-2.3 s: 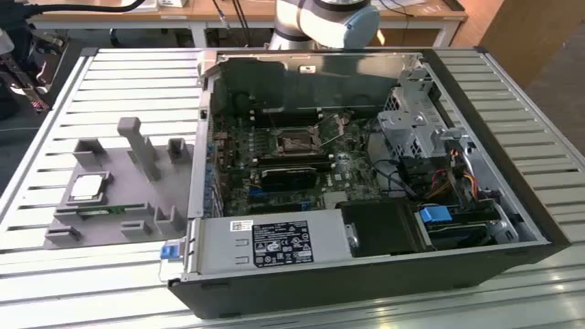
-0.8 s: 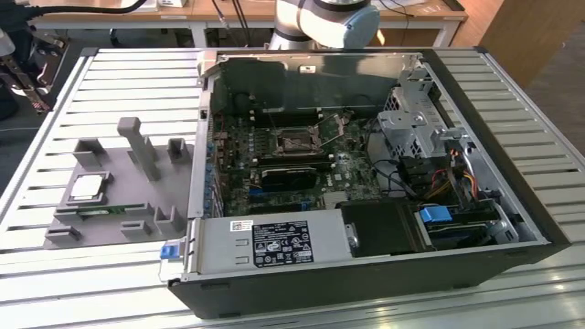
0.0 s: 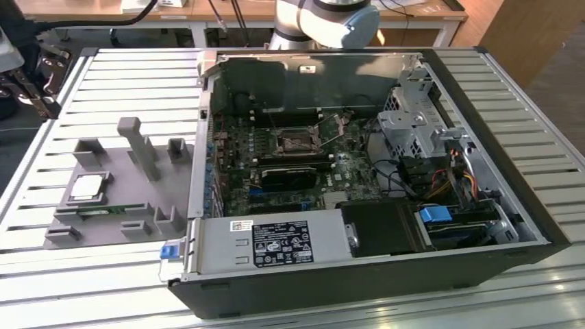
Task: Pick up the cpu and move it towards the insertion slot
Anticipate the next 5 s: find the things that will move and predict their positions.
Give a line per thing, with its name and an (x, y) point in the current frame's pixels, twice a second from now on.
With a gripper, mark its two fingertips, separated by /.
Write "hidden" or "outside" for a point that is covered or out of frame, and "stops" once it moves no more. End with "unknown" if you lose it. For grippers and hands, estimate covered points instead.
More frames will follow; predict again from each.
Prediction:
black two-finger gripper: (48, 118)/(54, 116) (51, 122)/(57, 121) (53, 128)/(59, 126) (55, 133)/(61, 131) (57, 138)/(63, 136) (58, 143)/(65, 141) (60, 147)/(66, 145) (62, 152)/(68, 150) (63, 155)/(70, 153) (65, 159)/(71, 157) (66, 164)/(73, 162)

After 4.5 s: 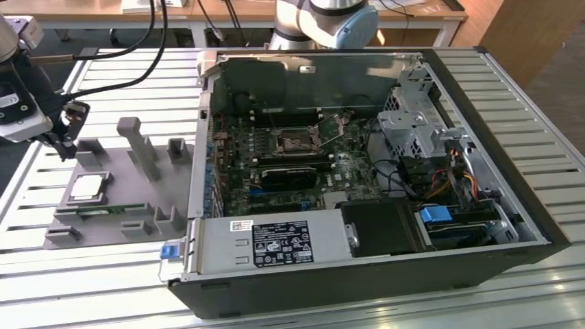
black two-finger gripper: (65, 159)/(71, 157) (66, 164)/(73, 162) (68, 170)/(74, 168) (69, 178)/(75, 176) (71, 182)/(78, 180) (74, 185)/(80, 183) (76, 187)/(83, 185) (78, 188)/(84, 186) stops

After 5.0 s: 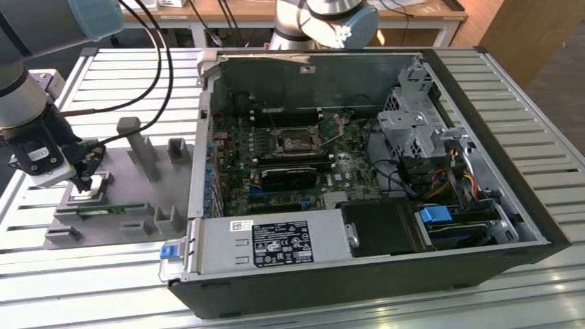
black two-finger gripper: (81, 191)/(88, 189) (75, 192)/(94, 189) (68, 192)/(100, 188) (61, 191)/(106, 185) (58, 191)/(109, 185) (61, 193)/(110, 187) (63, 195)/(110, 188) (64, 195)/(109, 189) (66, 195)/(107, 190) stops

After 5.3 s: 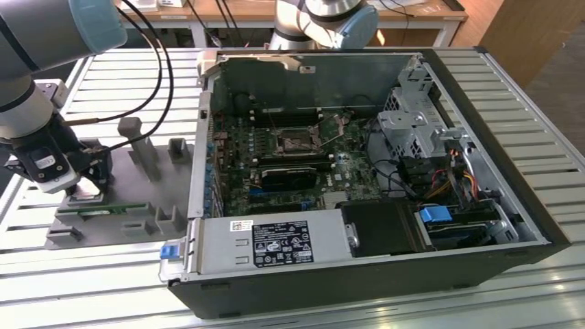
silver square CPU: (88, 186) (86, 184) (84, 182) (82, 179) (79, 175) (75, 171) (72, 167) (69, 163) (64, 157) (60, 152) (56, 147)
black two-finger gripper: (70, 195)/(103, 190) (69, 193)/(102, 188) (67, 190)/(100, 186) (65, 188)/(99, 184) (60, 184)/(95, 180) (57, 180)/(92, 176) (54, 177)/(89, 173) (50, 173)/(86, 169) (45, 168)/(82, 164) (41, 162)/(78, 158) (36, 157)/(74, 153)

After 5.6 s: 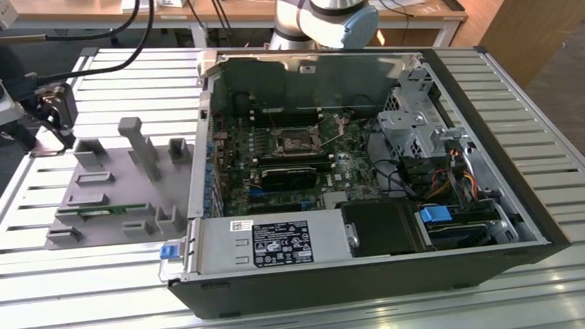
silver square CPU: (51, 141) (46, 135) (41, 129) (36, 124) (31, 118) (26, 113) (22, 108) (17, 103) (13, 97) (10, 94) (11, 92)
black two-finger gripper: (30, 151)/(69, 146) (25, 145)/(65, 140) (19, 140)/(61, 135) (14, 134)/(56, 129) (8, 129)/(52, 123) (6, 124)/(48, 118) (4, 118)/(43, 113) (1, 113)/(38, 107) (0, 107)/(34, 101) stops

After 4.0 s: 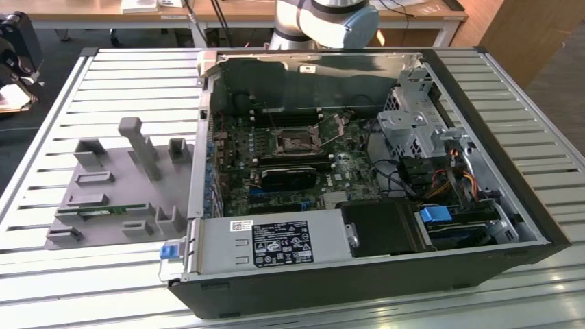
silver square CPU: (13, 97) (10, 94) (11, 92) (16, 92) (25, 92) (35, 92) (45, 91) (54, 91) (63, 90) (72, 89) (83, 89)
black two-finger gripper: (0, 107)/(34, 101) (0, 104)/(32, 99) (0, 103)/(33, 98) (0, 103)/(37, 98) (4, 103)/(49, 97) (12, 103)/(60, 96) (21, 102)/(70, 96) (30, 102)/(78, 95) (39, 102)/(87, 95) (49, 101)/(96, 95) (60, 101)/(107, 94)

